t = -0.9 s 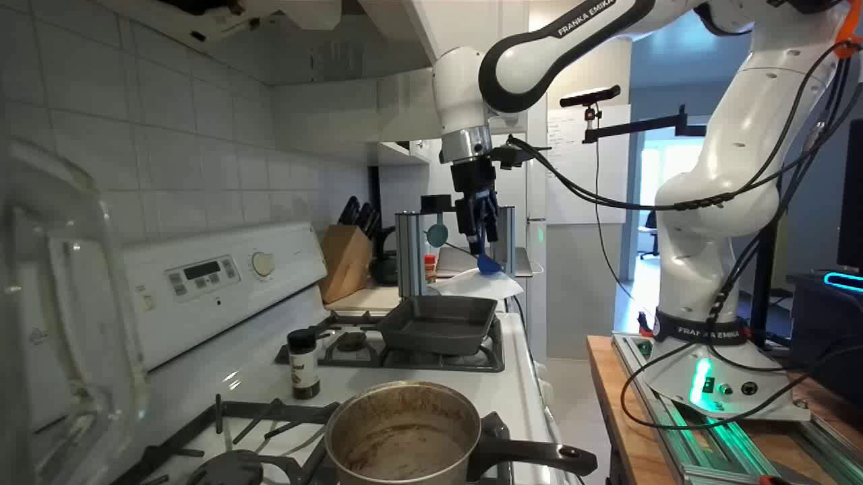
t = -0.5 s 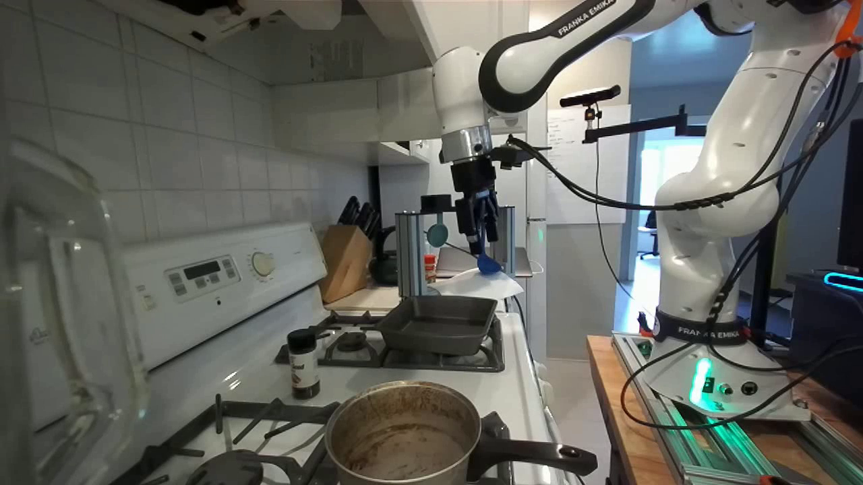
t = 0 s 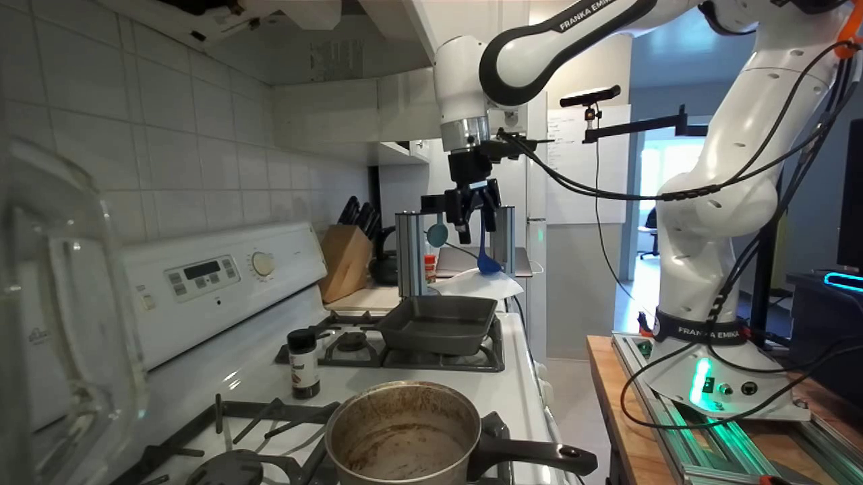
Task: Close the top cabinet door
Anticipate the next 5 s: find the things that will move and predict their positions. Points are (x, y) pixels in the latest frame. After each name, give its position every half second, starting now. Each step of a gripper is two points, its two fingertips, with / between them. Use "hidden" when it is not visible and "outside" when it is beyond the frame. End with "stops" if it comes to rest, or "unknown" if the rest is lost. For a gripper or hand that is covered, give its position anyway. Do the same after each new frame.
gripper: (489, 231)/(466, 243) (486, 198)/(453, 206) (485, 175)/(468, 177) (486, 143)/(486, 143) (498, 116)/(497, 116) (515, 90)/(515, 90) (507, 85)/(507, 85) (494, 98)/(494, 98) (495, 102)/(494, 102) (490, 110)/(490, 110) (487, 112)/(487, 112)

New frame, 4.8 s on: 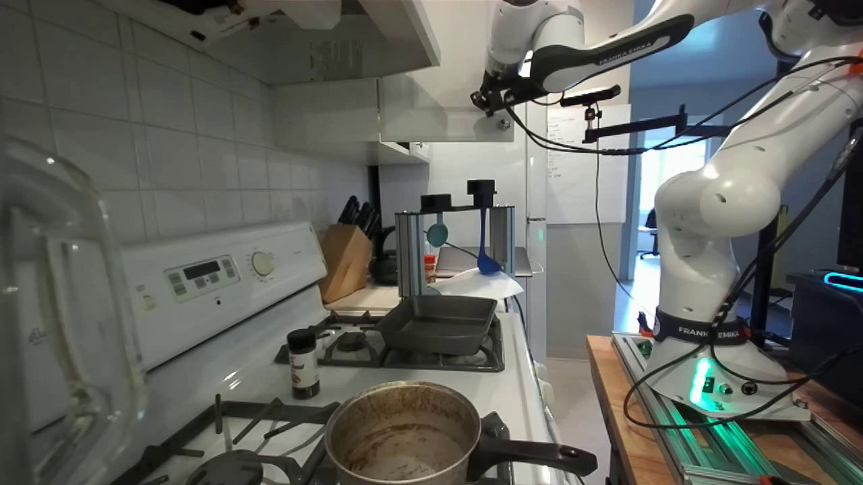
white cabinet door: (448, 65) (442, 66) (436, 67) (429, 68) (422, 70) (417, 71) (410, 73) (400, 74) stops
gripper: (488, 112)/(488, 112) (484, 110)/(484, 110) (473, 112)/(473, 112) (462, 115)/(462, 115) (454, 117)/(454, 117) (445, 119)/(445, 119) (437, 120)/(437, 120) (443, 118)/(443, 118) (453, 120)/(453, 120) (465, 117)/(464, 117) (474, 139)/(468, 138)

